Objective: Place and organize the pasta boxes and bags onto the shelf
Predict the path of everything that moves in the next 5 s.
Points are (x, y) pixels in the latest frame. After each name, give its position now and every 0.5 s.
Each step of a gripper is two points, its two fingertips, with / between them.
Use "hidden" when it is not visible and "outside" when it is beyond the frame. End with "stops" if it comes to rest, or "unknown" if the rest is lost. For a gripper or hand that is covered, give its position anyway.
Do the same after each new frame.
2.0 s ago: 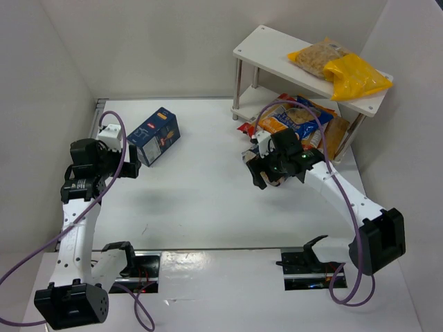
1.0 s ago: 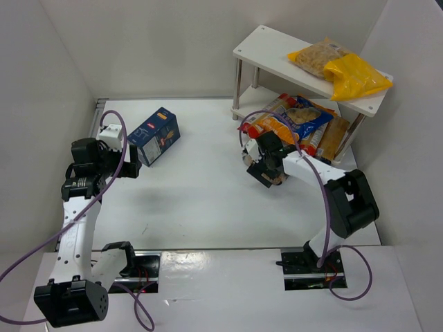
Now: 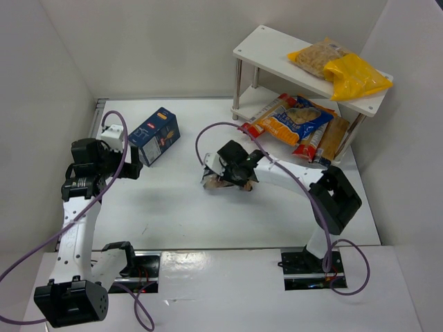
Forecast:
clear pasta bag with dark blue label: (227, 177) (214, 181) (212, 173) (210, 178) (211, 178) (212, 177) (202, 171) (199, 171) stops
robot's left gripper: (118, 159)/(142, 164) (137, 164)/(157, 175) (165, 170)/(179, 190) (184, 172)/(191, 194) (196, 172)/(202, 195) (199, 174)/(202, 187) (189, 169)/(194, 179) (185, 170)/(189, 179) stops
robot's right gripper: (237, 182)/(239, 177) (224, 184)/(225, 179) (219, 169)/(220, 167) (216, 176)/(216, 174) (218, 174)/(218, 172) (220, 174)/(221, 168) (241, 156)/(245, 142) (232, 172)/(234, 154) (230, 172)/(230, 153) (221, 172)/(218, 154) (217, 178)/(212, 160)

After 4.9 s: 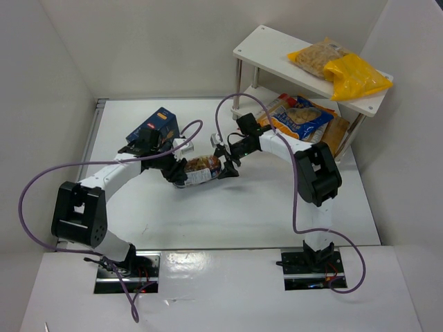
clear pasta bag with dark blue label: (197, 171) (197, 169) (193, 166) (194, 162) (207, 151) (212, 153) (212, 156) (222, 148) (226, 139) (243, 123) (251, 113)
robot's left gripper: (183, 170)/(187, 179) (184, 169)/(188, 177) (179, 165)/(184, 174) (144, 139)/(163, 152) (115, 149)/(139, 155) stops
robot's right gripper: (217, 178)/(212, 160) (213, 177)/(209, 159) (201, 169)/(200, 160) (210, 169)/(212, 158) (221, 152)/(226, 143) (218, 161)/(223, 151) (217, 167)/(220, 157) (224, 158)/(226, 149) (226, 146)/(228, 138) (242, 131)/(244, 124) (249, 119)/(250, 113)

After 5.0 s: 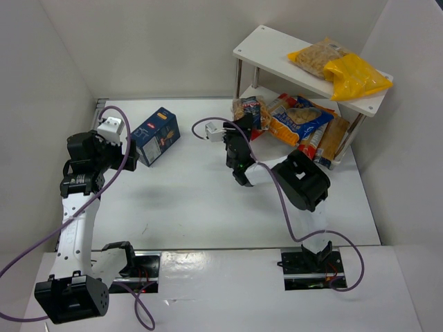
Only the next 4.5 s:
clear pasta bag with dark blue label: (251, 113) (254, 110) (259, 104) (261, 101) (262, 100) (258, 102) (254, 104) stops
robot's left gripper: (114, 148)/(138, 154) (114, 148)/(139, 154) (113, 148)/(138, 154) (113, 149)/(138, 154) (113, 148)/(138, 154) (114, 149)/(139, 155) (114, 149)/(139, 155) (114, 148)/(138, 155) (113, 154)/(139, 160) (114, 157)/(139, 164)
robot's right gripper: (249, 119)/(250, 113) (251, 116)/(252, 110) (260, 106)/(261, 100) (263, 104)/(264, 99) (267, 104)/(270, 92) (262, 105)/(271, 92) (256, 105)/(267, 91) (229, 131)/(239, 111) (236, 188)/(245, 166) (253, 183)/(268, 170)

